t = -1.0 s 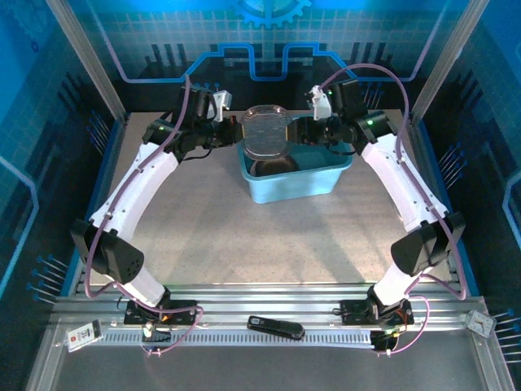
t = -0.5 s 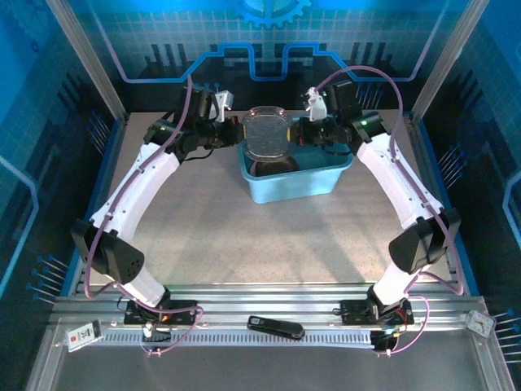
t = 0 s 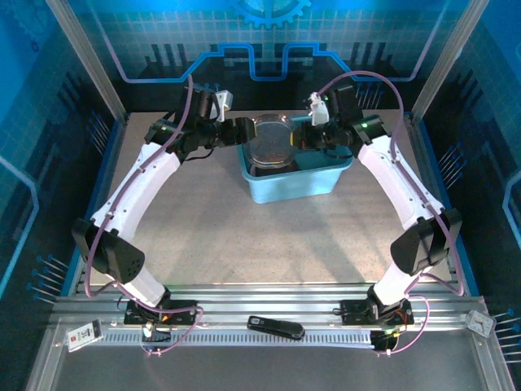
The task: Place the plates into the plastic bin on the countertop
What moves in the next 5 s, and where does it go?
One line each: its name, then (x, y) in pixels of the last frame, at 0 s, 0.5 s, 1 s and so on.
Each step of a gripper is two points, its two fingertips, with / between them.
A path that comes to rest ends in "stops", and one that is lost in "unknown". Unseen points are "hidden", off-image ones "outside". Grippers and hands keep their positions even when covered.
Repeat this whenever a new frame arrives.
clear square plastic plate: (271, 141) (282, 141) (278, 135) (276, 140) (274, 152) (272, 165) (272, 166) (273, 167) stops
robot's left gripper: (232, 135)/(252, 131) (207, 134)/(228, 128) (203, 151)/(223, 143) (216, 155)/(234, 147) (216, 151)/(235, 143) (216, 151)/(234, 143) (216, 152)/(234, 144) (216, 152)/(234, 144) (215, 152)/(233, 144) stops
robot's right gripper: (293, 140)/(293, 141) (304, 141)/(304, 141) (297, 132)/(297, 132) (294, 139)/(294, 139) (292, 148)/(292, 148) (288, 163)/(288, 163) (287, 163)/(288, 163) (285, 163)/(292, 164) (284, 163)/(294, 164) (280, 161)/(297, 163) (281, 157)/(305, 158)

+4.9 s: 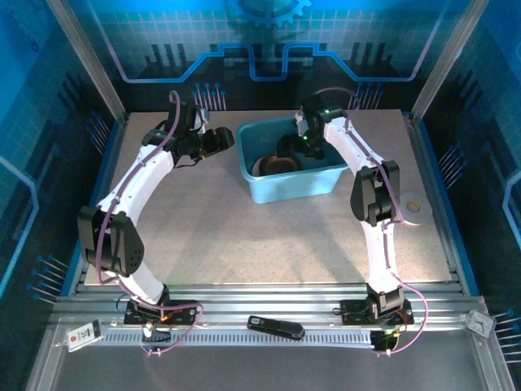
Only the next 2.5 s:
robot's left gripper: (212, 150)/(231, 142) (210, 150)/(229, 142) (206, 151)/(225, 143) (191, 156)/(211, 149) (167, 181)/(192, 174) (160, 187)/(186, 183)
robot's right gripper: (281, 157)/(304, 158) (283, 158)/(309, 159) (288, 155)/(315, 153) (319, 159)/(349, 155) (350, 188)/(380, 189) (345, 183)/(372, 183)

